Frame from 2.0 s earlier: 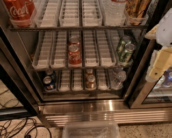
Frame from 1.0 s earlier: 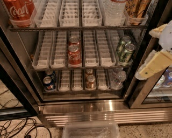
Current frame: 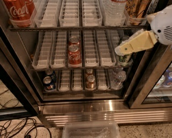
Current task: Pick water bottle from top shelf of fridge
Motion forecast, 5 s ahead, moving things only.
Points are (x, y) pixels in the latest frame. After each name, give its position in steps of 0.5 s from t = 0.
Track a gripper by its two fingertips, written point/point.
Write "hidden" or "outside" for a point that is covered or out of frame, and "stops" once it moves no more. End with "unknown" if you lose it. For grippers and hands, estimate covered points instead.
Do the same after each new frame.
robot gripper with yellow fingers: (117, 51)/(147, 17) (114, 42)/(150, 16) (113, 38)/(150, 15) (111, 36)/(148, 13) (103, 31)/(142, 7) (103, 22)/(135, 3) (105, 19)/(137, 2) (107, 24)/(144, 5) (105, 24)/(148, 4) (105, 22)/(147, 3) (107, 22)/(138, 7)

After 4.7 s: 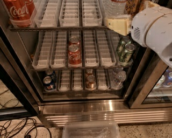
robot gripper with yellow fingers: (106, 22)/(145, 3) (108, 22)/(135, 9) (107, 20)/(129, 9) (105, 15)/(127, 6) (104, 7)/(126, 1) (106, 5)/(128, 1) (106, 7)/(128, 1) (106, 8)/(129, 2) (105, 9)/(129, 2) (105, 8)/(128, 2) (106, 8)/(127, 3)

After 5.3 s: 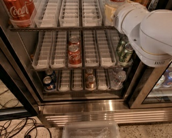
clear plastic water bottle: (116, 3) (116, 3) (117, 1) (117, 0) (119, 0) (124, 2) (130, 3) (131, 5) (132, 9) (125, 15) (105, 26)
robot gripper with yellow fingers: (106, 8)/(126, 4) (106, 7)/(126, 3) (107, 5)/(127, 1) (108, 0)/(128, 0) (111, 0)/(129, 0) (113, 6)/(131, 4) (116, 12)/(132, 8) (117, 15)/(133, 10) (118, 20)/(133, 14) (111, 27)/(126, 21) (91, 39)/(105, 32)

